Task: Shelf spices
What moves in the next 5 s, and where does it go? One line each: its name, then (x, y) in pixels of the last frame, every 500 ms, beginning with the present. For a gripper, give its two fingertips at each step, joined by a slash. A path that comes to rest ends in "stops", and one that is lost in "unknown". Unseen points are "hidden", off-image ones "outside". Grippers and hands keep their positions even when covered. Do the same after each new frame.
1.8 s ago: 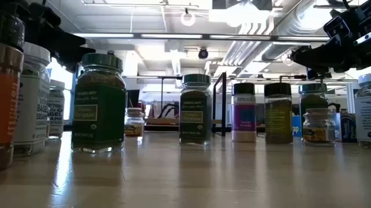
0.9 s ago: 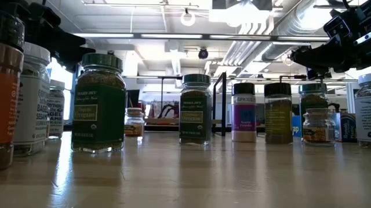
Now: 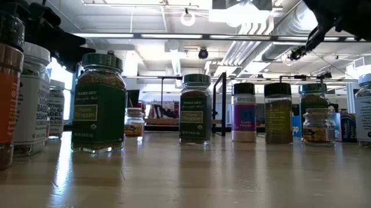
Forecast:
purple-label garlic powder bottle: (243, 113) (243, 113) (243, 113) (243, 113) (237, 104) (226, 90) (206, 69) (213, 92) (211, 96) stops
robot's left gripper: (95, 52)/(86, 42) (97, 49)/(89, 40) (99, 50)/(94, 40) (99, 51)/(94, 40) (99, 51)/(94, 40) (99, 51)/(94, 40) (99, 49)/(94, 38) (100, 46)/(95, 35) stops
robot's right gripper: outside (244, 12)/(244, 13) (219, 23)/(219, 25) (243, 70)/(241, 78) (242, 95)/(241, 97) (241, 94)/(240, 96) (199, 38)/(204, 45) (209, 79)/(212, 82) (209, 85)/(212, 87) stops

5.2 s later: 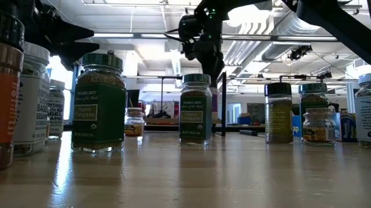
olive-label spice bottle with black cap: (278, 113) (278, 113) (278, 113) (278, 113) (278, 113) (278, 113) (277, 113) (275, 112) (276, 113) (278, 113) (244, 84)
robot's right gripper: (207, 84)/(211, 87) (208, 85)/(212, 88) (206, 68)/(209, 72) (211, 6)/(209, 15) (274, 46)/(271, 51) (276, 70)/(274, 79) (273, 83)/(267, 92) (265, 66)/(260, 77) (268, 72)/(263, 81) (281, 101)/(272, 104) (252, 78)/(250, 83)

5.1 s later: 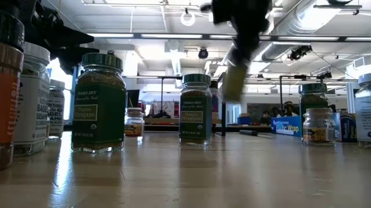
olive-label spice bottle with black cap: (235, 76) (202, 54) (201, 77) hidden hidden hidden hidden hidden hidden hidden hidden
robot's left gripper: (99, 51)/(94, 40) (99, 50)/(94, 39) (99, 48)/(95, 37) (100, 52)/(99, 41) (105, 55)/(106, 50) stops
robot's right gripper: (230, 56)/(230, 62) (188, 25)/(191, 28) (201, 68)/(204, 69) (197, 83)/(200, 85) (203, 90)/(206, 91) (201, 92)/(204, 94) (202, 92)/(205, 94) (204, 92)/(207, 94) (202, 91)/(206, 94) (200, 85)/(204, 88) (186, 83)/(190, 86)

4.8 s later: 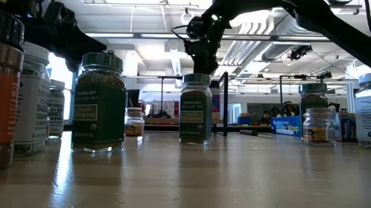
robot's right gripper: (193, 80)/(198, 83) (192, 97)/(195, 99) (195, 94)/(198, 96) (204, 97)/(207, 97) (207, 68)/(210, 67) (251, 7)/(249, 11) (309, 21)/(302, 40) outside/(343, 16) outside outside outside

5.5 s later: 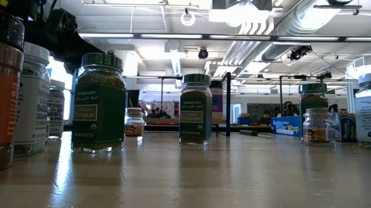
orange-label spice bottle: hidden hidden hidden hidden hidden hidden hidden hidden (304, 26) (227, 68) (220, 105)
robot's left gripper: (106, 61)/(106, 56) (106, 60)/(105, 55) (106, 60)/(105, 55) (106, 61)/(105, 55) (106, 61)/(105, 56) (106, 61)/(105, 56) (106, 61)/(105, 56) (106, 61)/(105, 55) (107, 57)/(106, 52) (108, 61)/(107, 56) (108, 68)/(108, 64)
robot's right gripper: outside outside outside outside outside outside outside outside outside/(263, 4) (228, 64)/(224, 70) (221, 99)/(217, 102)

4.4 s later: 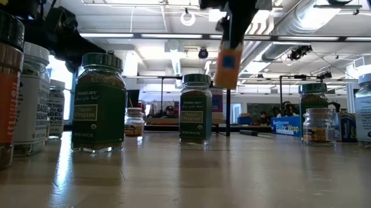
orange-label spice bottle: (229, 60) (220, 104) (216, 109) (213, 114) (212, 113) (212, 113) hidden hidden hidden hidden hidden
robot's left gripper: (107, 59)/(107, 54) (108, 68)/(108, 64) (108, 68)/(108, 64) stops
robot's right gripper: (231, 52)/(226, 58) (221, 95)/(216, 98) (214, 100)/(210, 103) (211, 102)/(207, 102) (209, 92)/(206, 92) (212, 101)/(210, 101) (192, 68)/(192, 70) (199, 66)/(203, 68) (210, 87)/(213, 87) (212, 88)/(216, 89) (212, 88)/(216, 89)

